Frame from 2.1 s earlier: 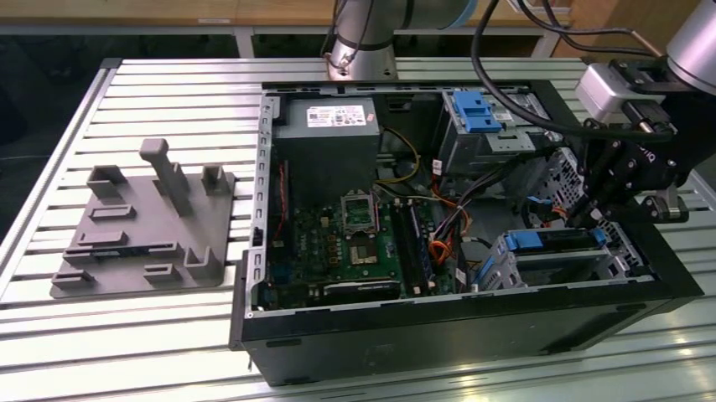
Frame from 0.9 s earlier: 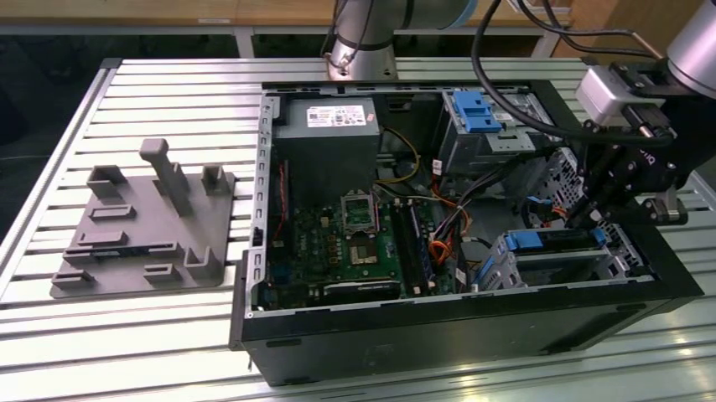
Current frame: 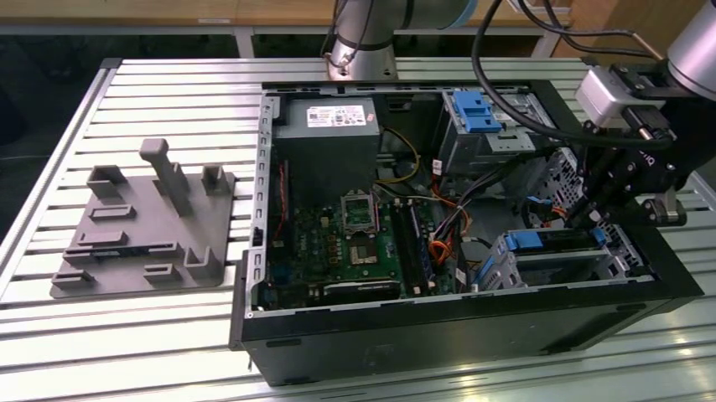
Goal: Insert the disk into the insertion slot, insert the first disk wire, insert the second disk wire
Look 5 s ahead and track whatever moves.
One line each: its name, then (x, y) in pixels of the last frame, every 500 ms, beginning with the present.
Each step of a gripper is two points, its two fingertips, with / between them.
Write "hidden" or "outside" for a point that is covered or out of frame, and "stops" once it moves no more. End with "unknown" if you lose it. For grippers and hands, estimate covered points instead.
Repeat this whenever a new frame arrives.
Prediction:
gripper: (576, 221)/(579, 226) (577, 222)/(579, 227) (577, 223)/(580, 228) (577, 224)/(580, 229) (576, 226)/(579, 231) (576, 226)/(579, 231) (576, 227)/(578, 232) (576, 228)/(578, 233) (574, 231)/(576, 236) (573, 233)/(576, 238) (571, 229)/(578, 242)

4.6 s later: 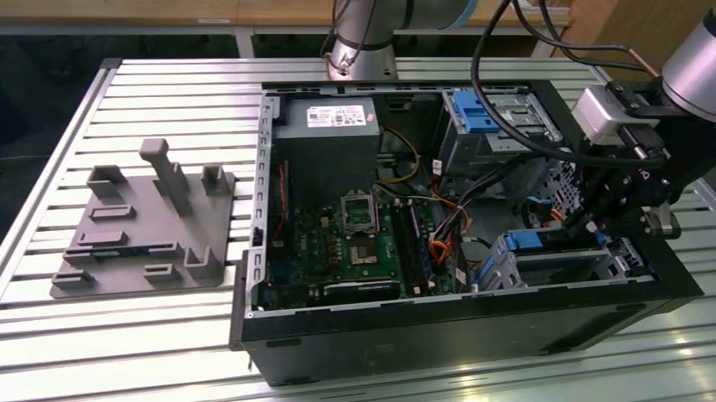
gripper: (573, 233)/(575, 238) (572, 227)/(579, 242) (579, 212)/(591, 233) (582, 208)/(594, 229) (583, 208)/(595, 229) (583, 208)/(595, 229) (582, 207)/(594, 227) (579, 206)/(591, 226) (574, 202)/(586, 221) stops

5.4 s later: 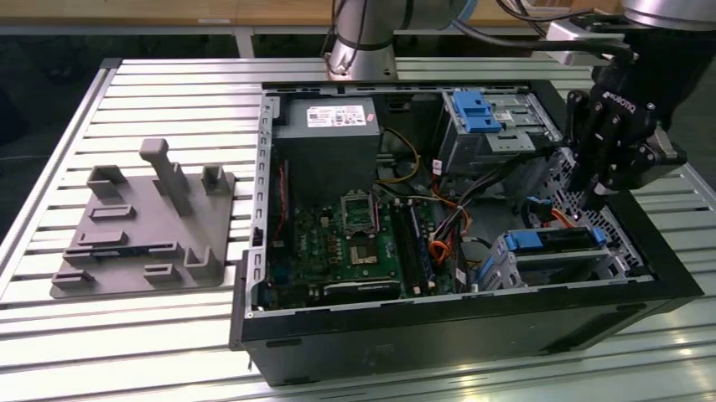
gripper: (574, 193)/(588, 208) (566, 188)/(579, 203) (556, 187)/(569, 201) (553, 191)/(567, 204) (546, 189)/(559, 202) (543, 190)/(556, 203) stops

